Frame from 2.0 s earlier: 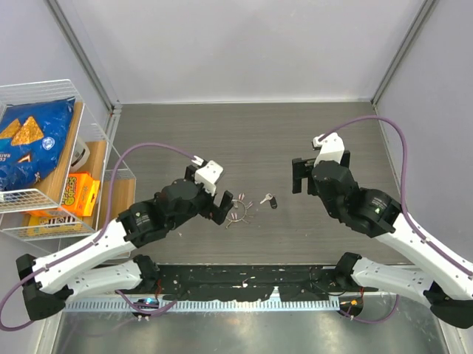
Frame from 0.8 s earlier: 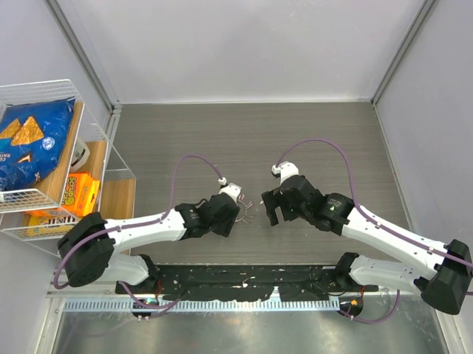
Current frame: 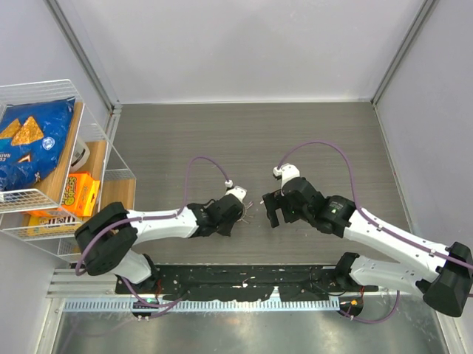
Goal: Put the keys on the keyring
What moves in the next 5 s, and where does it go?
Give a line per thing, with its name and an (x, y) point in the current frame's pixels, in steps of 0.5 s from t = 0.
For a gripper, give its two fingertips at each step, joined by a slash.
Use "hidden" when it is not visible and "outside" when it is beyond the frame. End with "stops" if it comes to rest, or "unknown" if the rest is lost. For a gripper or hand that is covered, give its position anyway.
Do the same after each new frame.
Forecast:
metal keyring with clips: (239, 210) (240, 217) (247, 234) (247, 259) (248, 267) (247, 269) (248, 268) (247, 270) (247, 267) (247, 265) (246, 254)
robot's left gripper: (227, 225)/(229, 226) (230, 225)/(230, 225) (240, 236)/(240, 236) (241, 255)/(241, 255) (242, 266)/(242, 266) (241, 266)/(241, 266) (240, 264)/(240, 264) (240, 263)/(240, 263) (239, 263)/(239, 263) (235, 234)/(235, 251) (239, 230)/(240, 248)
robot's right gripper: (269, 215)/(293, 204) (269, 216)/(292, 204) (263, 228)/(280, 206) (261, 270)/(263, 238) (250, 271)/(251, 243) (248, 271)/(248, 251) (245, 269)/(245, 259) (243, 265)/(243, 261) (242, 262)/(242, 261) (246, 258)/(246, 257) (247, 244)/(248, 243)

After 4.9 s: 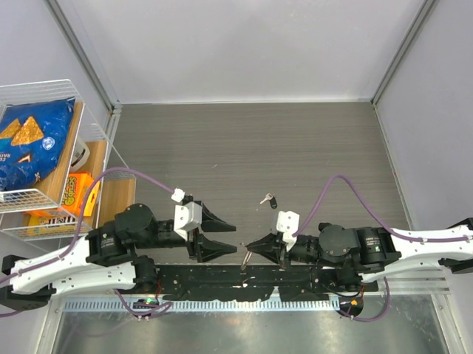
metal keyring with clips: (246, 256) (244, 249) (242, 235) (241, 225) (242, 221) (244, 223) (241, 223) (238, 223) (235, 223) (233, 224) (230, 226)
robot's left gripper: (237, 230)/(238, 248) (239, 228)/(241, 245) (239, 227)/(240, 245) (246, 215)/(252, 233) (243, 209)/(250, 224) (249, 215)/(249, 216) (245, 217)/(245, 218) (240, 211)/(240, 211) (239, 215)/(240, 215) (236, 218)/(236, 218) (236, 219)/(237, 220)
robot's right gripper: (248, 247)/(248, 246) (247, 238)/(248, 237) (247, 223)/(247, 222) (244, 217)/(245, 216) (242, 217)/(242, 216) (241, 212)/(242, 211) (239, 218)/(241, 216) (239, 223)/(247, 213) (239, 214)/(251, 202) (242, 203)/(251, 194) (230, 208)/(237, 200)

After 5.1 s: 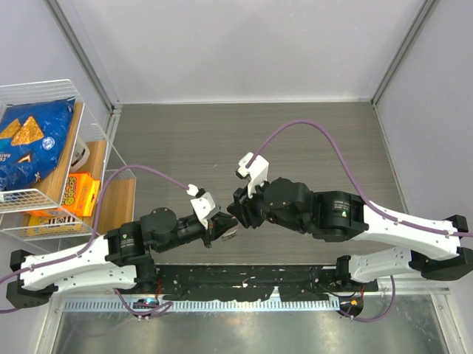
metal keyring with clips: (230, 226) (230, 226) (230, 225) (231, 223) (230, 224) (235, 215) (234, 215) stops
robot's left gripper: (236, 219)/(237, 220) (236, 219)/(237, 220) (236, 219)/(237, 219) (235, 216)/(239, 222) (230, 203)/(240, 216) (233, 200)/(240, 211) (235, 199)/(241, 208) (234, 201)/(238, 206) (232, 199)/(237, 206) (235, 202)/(235, 202) (236, 201)/(236, 201)
robot's right gripper: (229, 208)/(236, 201) (230, 208)/(234, 203) (229, 208)/(231, 206) (231, 207)/(232, 206) (230, 205)/(231, 204) (234, 197)/(235, 196) stops

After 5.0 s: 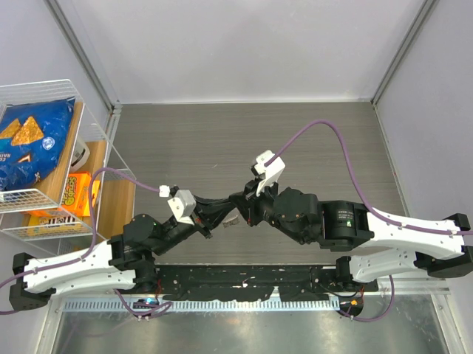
metal keyring with clips: (231, 214) (230, 214) (224, 212) (218, 213) (215, 215) (214, 217) (214, 218) (214, 218) (214, 218) (216, 220) (217, 221)
robot's left gripper: (236, 201)/(236, 201) (234, 200)/(234, 200) (228, 198)/(228, 198) (217, 198)/(217, 198) (216, 202)/(216, 202) (216, 204)/(216, 204) (217, 206)/(217, 206) (217, 206)/(217, 206) (217, 206)/(217, 206) (219, 207)/(219, 207) (220, 209)/(220, 209)
robot's right gripper: (231, 197)/(232, 196) (231, 198)/(239, 192) (259, 194)/(271, 189) (270, 202)/(284, 198) (270, 198)/(287, 194) (267, 198)/(282, 192) (265, 198)/(278, 193) (268, 198)/(276, 195) (270, 198)/(275, 196) (275, 199)/(275, 198) (277, 200)/(277, 200)

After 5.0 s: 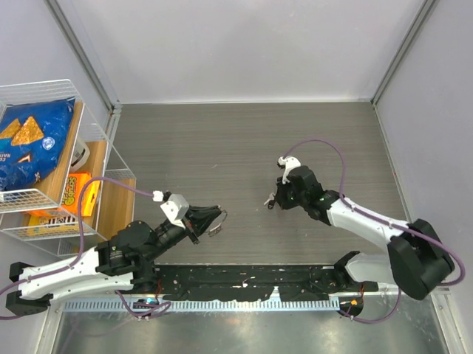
metal keyring with clips: (217, 221) (220, 224) (220, 228) (218, 229) (217, 229) (218, 229) stops
silver key with black tag: (271, 201) (257, 217) (251, 227) hidden hidden hidden hidden hidden hidden (265, 221) hidden
robot's left gripper: (220, 209)/(220, 209) (224, 212)/(224, 212) (225, 217)/(225, 217) (222, 218)/(222, 218) (222, 218)/(222, 218) (224, 219)/(224, 219) (224, 219)/(224, 219) (225, 219)/(225, 219) stops
robot's right gripper: (276, 199)/(276, 199) (263, 210)/(263, 210) (255, 221)/(255, 220) (259, 228)/(269, 219) (265, 222)/(277, 215) (272, 234)/(283, 229) (273, 235)/(280, 232) (273, 233)/(278, 231) (273, 231)/(274, 231) (270, 220)/(271, 220) (272, 232)/(272, 232)

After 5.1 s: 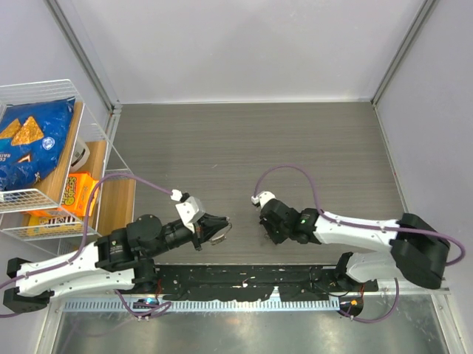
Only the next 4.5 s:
metal keyring with clips: (221, 231) (220, 230) (220, 230) (220, 230) (220, 230) (221, 230) (226, 229) (232, 227) stops
silver key with black tag: hidden (259, 235) (260, 234) (261, 233) (260, 232) (263, 231) (259, 229) (253, 241) (241, 236) (238, 237)
robot's right gripper: (271, 235)/(272, 234) (262, 232)/(265, 230) (265, 232)/(269, 230) (266, 232)/(269, 229) (266, 231)/(267, 231) (262, 223)/(263, 223) (264, 227)/(265, 226) (254, 237)/(254, 236) (242, 232)/(242, 232) (239, 232)/(239, 231)

